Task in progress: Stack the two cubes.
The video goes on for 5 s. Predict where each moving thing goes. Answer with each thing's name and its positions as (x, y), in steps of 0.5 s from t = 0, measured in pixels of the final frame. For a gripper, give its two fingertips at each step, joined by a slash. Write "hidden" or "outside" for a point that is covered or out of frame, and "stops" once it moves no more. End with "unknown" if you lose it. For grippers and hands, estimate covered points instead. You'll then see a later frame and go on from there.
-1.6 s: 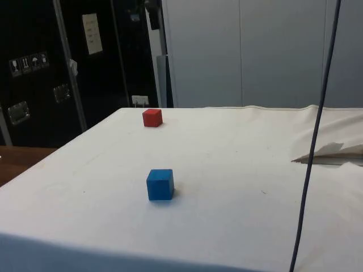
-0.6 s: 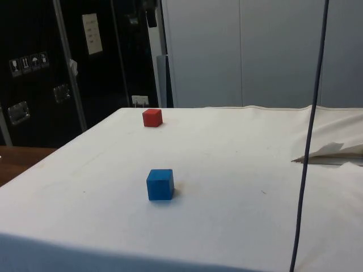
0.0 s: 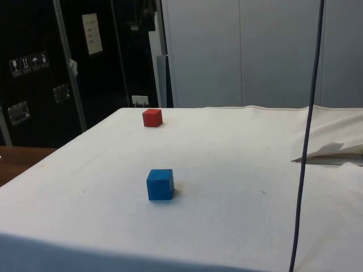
black robot gripper: (151, 31)/(154, 28) (148, 39)/(154, 35) (144, 48)/(153, 42) (141, 57)/(152, 49) (142, 68)/(152, 61) (142, 80)/(153, 72) (143, 91)/(153, 83) (145, 101)/(155, 93) (146, 110)/(156, 102) (149, 118)/(156, 109) (150, 119)/(157, 111)

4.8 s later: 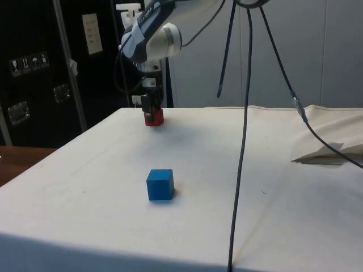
red cube: (154, 117) (154, 110) (154, 104) (154, 98) (153, 95) (154, 94) (155, 96) (155, 95) (155, 90) stops
black robot gripper: (150, 121)/(157, 114) (151, 115)/(157, 108) (151, 109)/(157, 101) (150, 103)/(157, 96) (150, 100)/(156, 92) (151, 99)/(157, 92) (152, 101)/(158, 94) (152, 101)/(158, 93) (153, 96)/(158, 89) stops

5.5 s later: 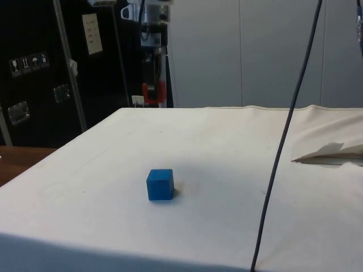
red cube: (154, 92) (155, 99) (158, 107) (159, 116) (159, 127) (158, 141) (158, 150) (158, 157) (158, 163) stops
black robot gripper: (152, 99)/(157, 91) (153, 106)/(157, 98) (155, 114)/(160, 105) (157, 123)/(161, 114) (156, 136)/(161, 126) (155, 150)/(161, 139) (155, 159)/(161, 148) (154, 167)/(161, 155) (154, 172)/(160, 159) (150, 169)/(160, 150) (145, 144)/(155, 127)

